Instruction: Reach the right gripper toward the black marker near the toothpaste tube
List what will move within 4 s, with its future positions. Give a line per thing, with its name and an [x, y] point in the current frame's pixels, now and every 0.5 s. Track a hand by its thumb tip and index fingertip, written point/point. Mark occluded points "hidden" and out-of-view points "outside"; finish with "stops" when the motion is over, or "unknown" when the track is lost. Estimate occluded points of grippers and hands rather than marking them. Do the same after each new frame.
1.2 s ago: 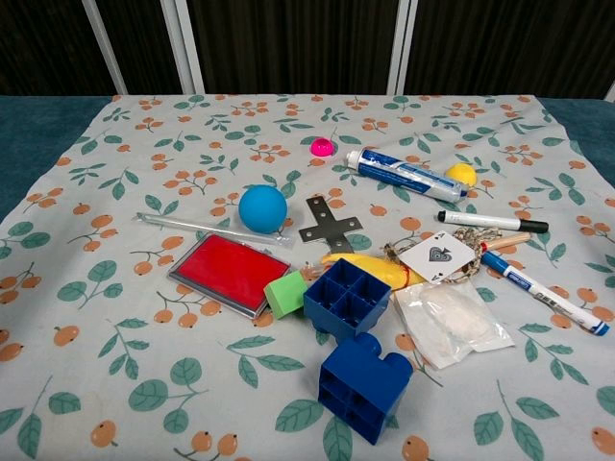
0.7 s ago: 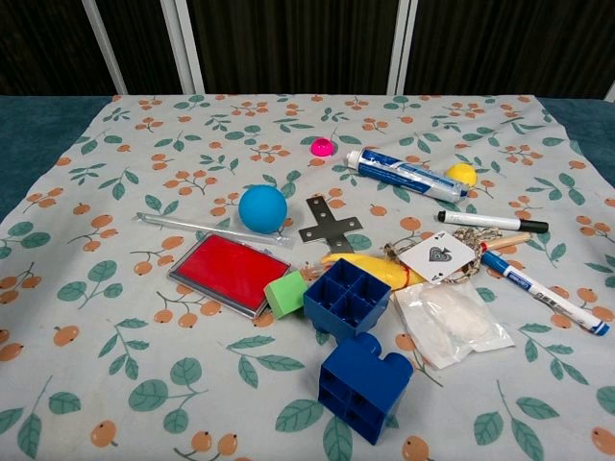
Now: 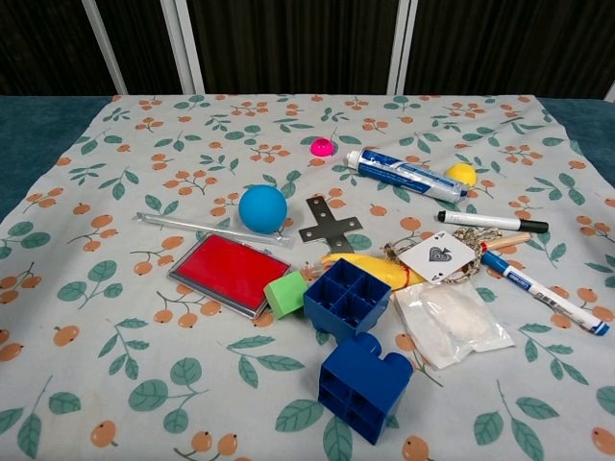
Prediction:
white marker with black cap: [493, 222] [493, 222] [493, 222] [493, 222] [493, 222] [493, 222] [492, 221] [488, 218] [482, 182]
right robot hand: outside outside [532, 184]/[534, 154] [514, 210]/[521, 186] [513, 221]/[521, 201] [505, 229]/[515, 213] [499, 230]/[511, 216] [492, 227]/[505, 214] [486, 192]/[503, 179]

